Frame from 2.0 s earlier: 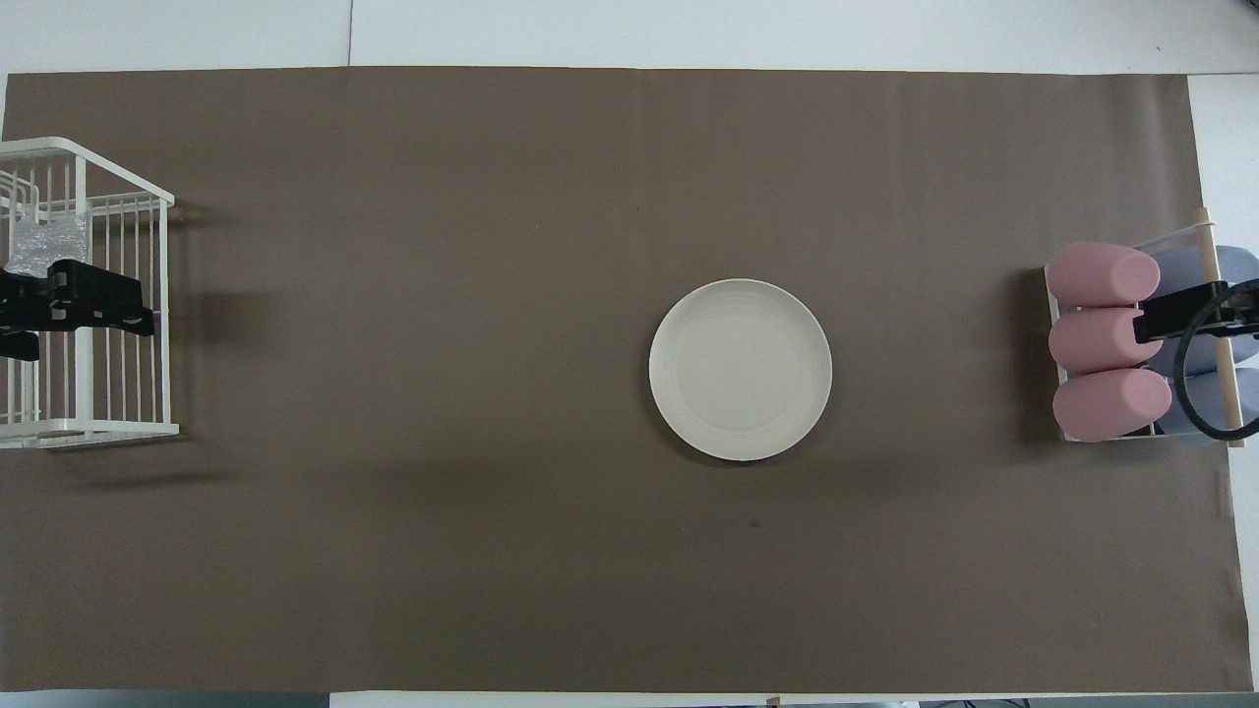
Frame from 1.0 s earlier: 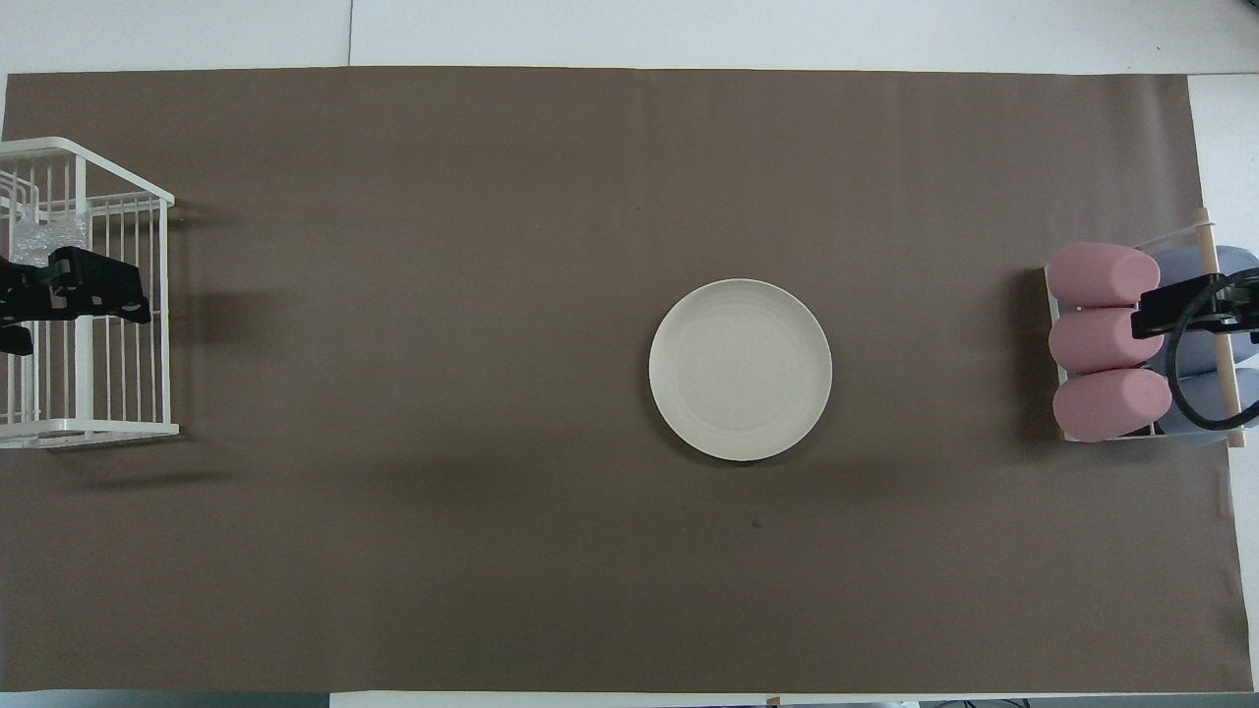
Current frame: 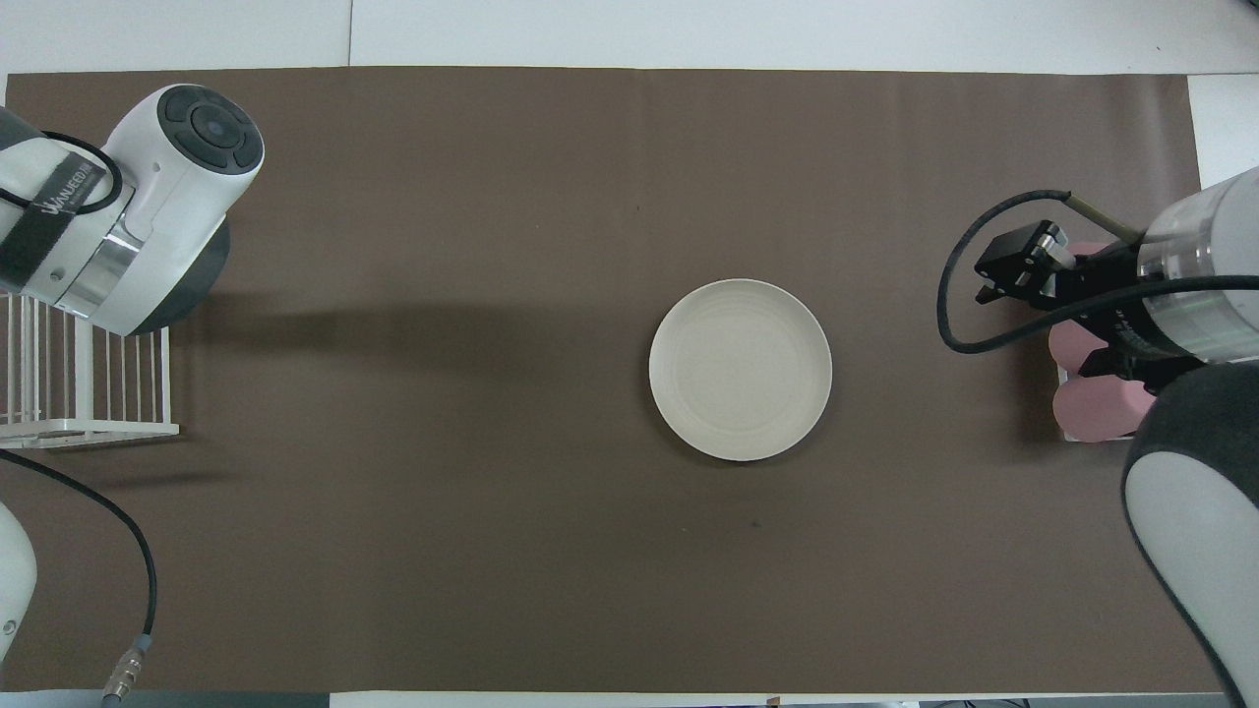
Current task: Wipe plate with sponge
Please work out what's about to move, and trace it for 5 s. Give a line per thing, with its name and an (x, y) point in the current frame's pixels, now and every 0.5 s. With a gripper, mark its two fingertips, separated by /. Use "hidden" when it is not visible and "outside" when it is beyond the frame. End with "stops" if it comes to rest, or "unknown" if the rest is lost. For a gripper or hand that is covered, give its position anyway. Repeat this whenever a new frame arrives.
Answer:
silver mesh sponge: hidden hidden hidden hidden (146, 281) (258, 274) (389, 340) (491, 391) (549, 403) stops
robot's left gripper: (129, 265)/(22, 250) (115, 266)/(12, 252) (59, 263)/(49, 262) (52, 242)/(46, 242) (134, 268)/(129, 269) (232, 265)/(229, 268) (365, 341)/(363, 343) (467, 400)/(466, 401) (515, 408)/(515, 408) stops
robot's right gripper: (1081, 359)/(985, 293) (996, 390)/(919, 305) (983, 392)/(915, 301) (976, 408)/(918, 312) (909, 419)/(861, 318) (749, 439)/(708, 337) (719, 425)/(679, 326) (654, 372)/(625, 269) (636, 463)/(609, 362) (618, 452)/(591, 351) (599, 449)/(573, 353)

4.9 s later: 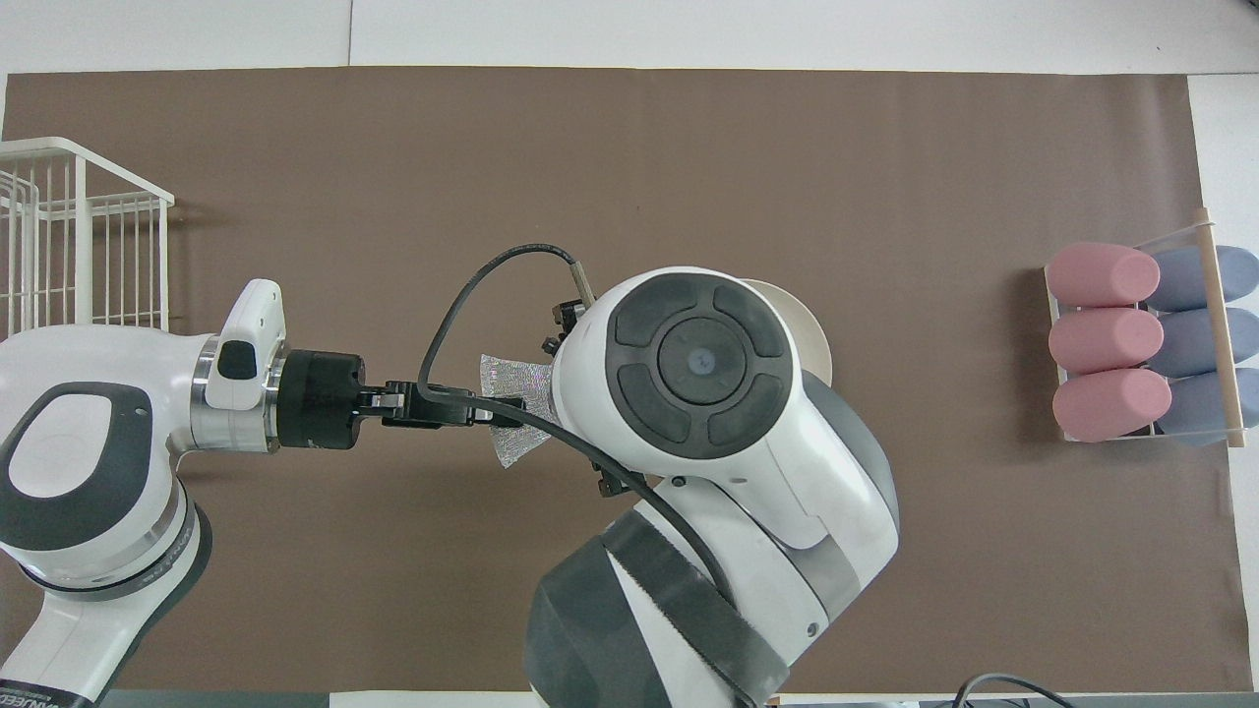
silver mesh sponge: (549, 403) (547, 403) (546, 404) (545, 405) (548, 403) (629, 372) (675, 383) (690, 398) (708, 400) (730, 395) (738, 391)
robot's left gripper: (517, 409)/(517, 410) (518, 410)/(517, 410) (518, 411)/(518, 411) (520, 412)/(519, 412) (520, 414)/(511, 417) (513, 416)/(503, 419) (489, 434)/(466, 434) (406, 453)/(362, 443) (350, 430)/(288, 418) (347, 424)/(283, 414) (335, 414)/(270, 406)
robot's right gripper: (601, 447)/(575, 350) (587, 453)/(559, 358) (575, 426)/(559, 372) (565, 404)/(562, 391) (568, 401)/(565, 391) (659, 340)/(655, 331) (693, 376)/(690, 368) (699, 391)/(697, 384) (732, 388)/(728, 381) (781, 367)/(777, 361) (716, 393)/(712, 387)

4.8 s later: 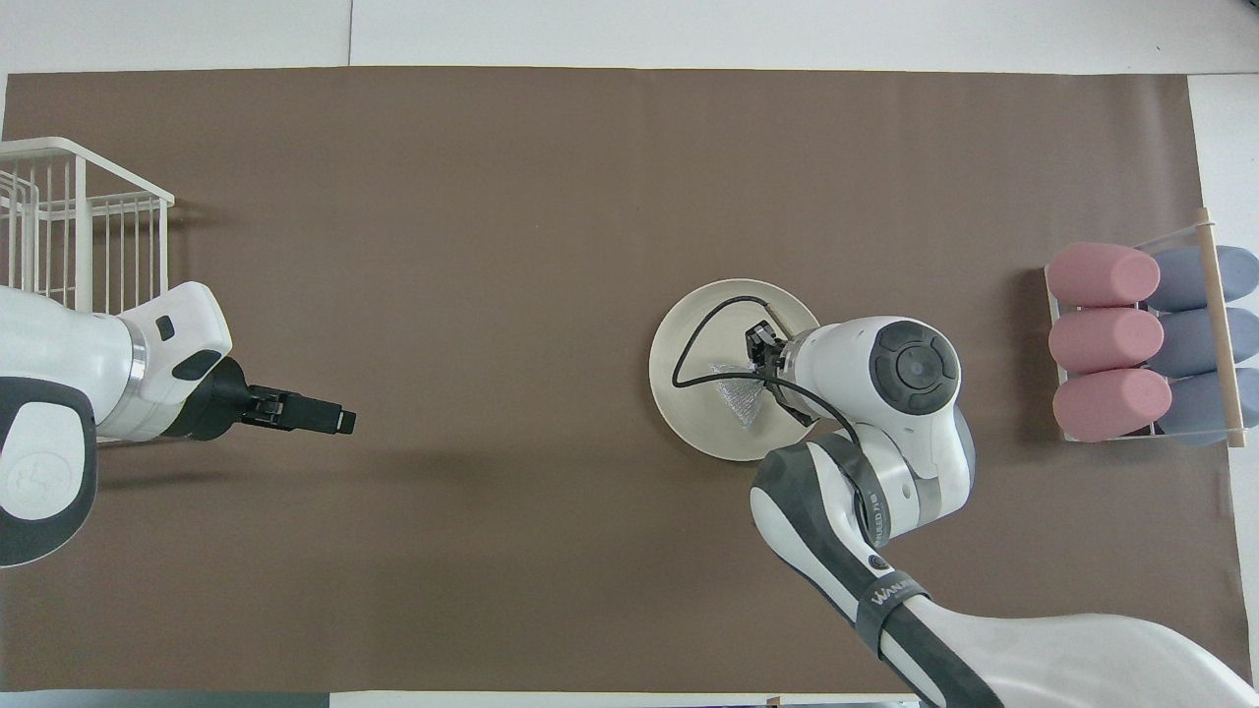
silver mesh sponge: (744, 391) (728, 391) (722, 390) (751, 384) (669, 407) (656, 382) (629, 383) (641, 393) (617, 399) (604, 402) (605, 403)
robot's left gripper: (345, 421)/(280, 412) (328, 409)/(263, 402) (330, 404)/(265, 401) (352, 385)/(297, 394) (368, 375)/(322, 390) (369, 374)/(322, 389) (386, 371)/(358, 396) (413, 354)/(415, 387) (548, 368)/(536, 399) (575, 374)/(561, 404) (599, 397)/(597, 400)
robot's right gripper: (759, 378)/(755, 371) (695, 403)/(692, 396) (764, 365)/(760, 359) (769, 366)/(765, 360) (686, 394)/(683, 388) (675, 366)/(672, 359) (653, 373)/(649, 363) (668, 385)/(664, 374) (631, 396)/(628, 386) stops

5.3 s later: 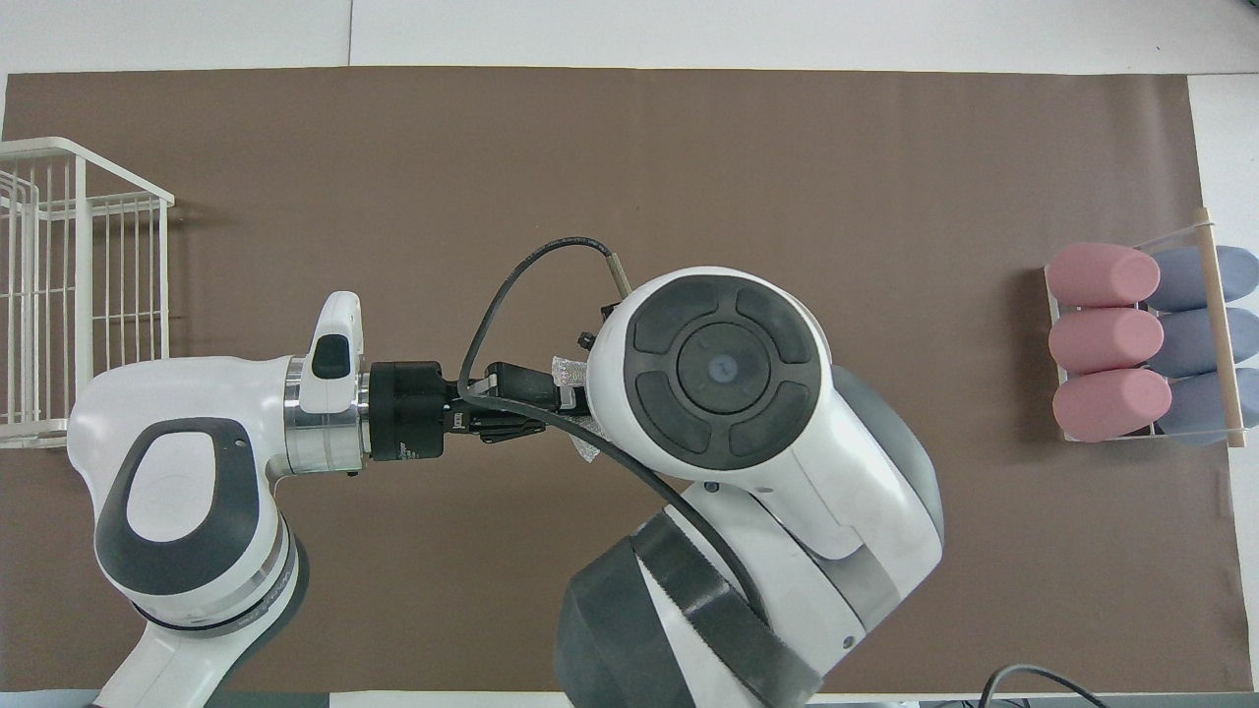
silver mesh sponge: (606, 403) (604, 400) (560, 419) (448, 428) (362, 423) hidden hidden hidden (50, 279) (51, 279) hidden
robot's left gripper: (598, 396)/(597, 399) (595, 393)/(594, 395) (555, 418)/(552, 420) (452, 425)/(447, 426) (287, 400)/(281, 401) (99, 355)/(92, 354) (38, 278)/(31, 276) (19, 268)/(13, 267) (52, 273)/(46, 273) (95, 271)/(26, 265) (128, 258)/(24, 261)
robot's right gripper: (633, 392)/(630, 382) (691, 386)/(671, 335) (908, 298)/(851, 258) (1021, 288)/(922, 260) (1055, 307)/(950, 291) (1123, 300)/(1015, 293) (1152, 321)/(1040, 314) (1204, 314)/(1093, 316) (1244, 310)/(1133, 313) (1216, 319)/(1110, 322) (1219, 311)/(1114, 313)

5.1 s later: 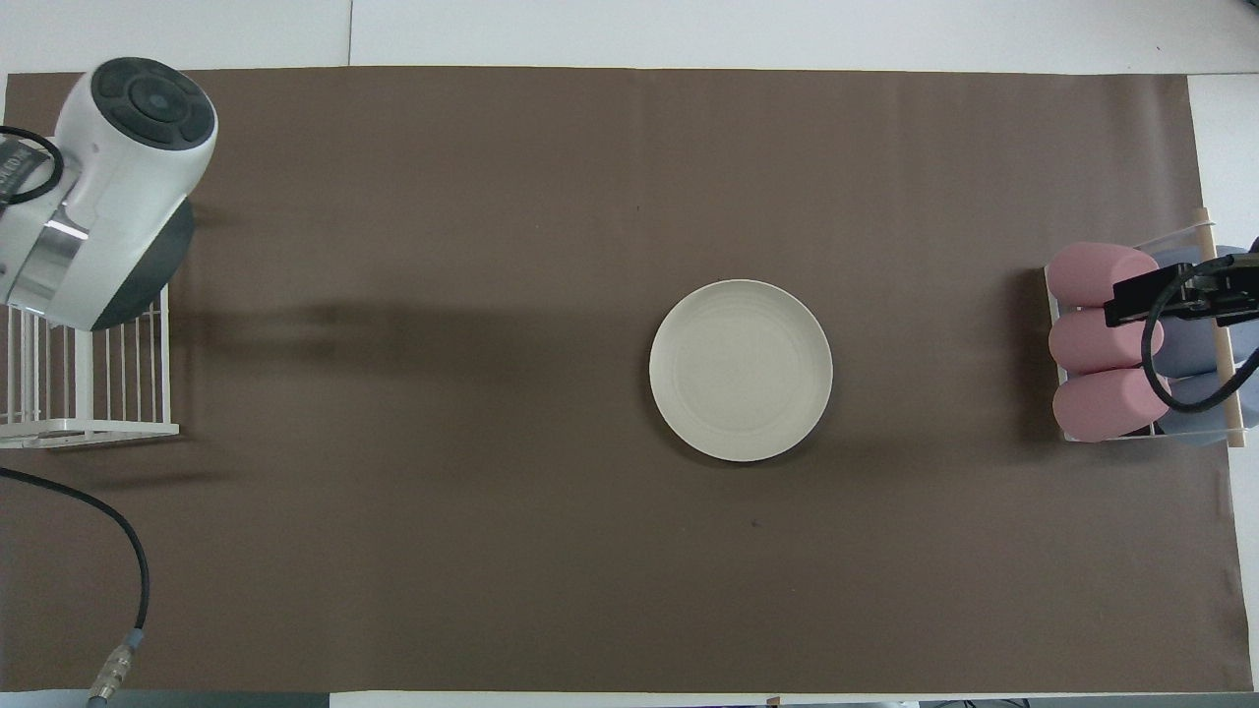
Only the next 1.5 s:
robot's left gripper: (129, 248)/(21, 259) (133, 242)/(22, 278) (132, 322)/(19, 351) (160, 336)/(52, 362)

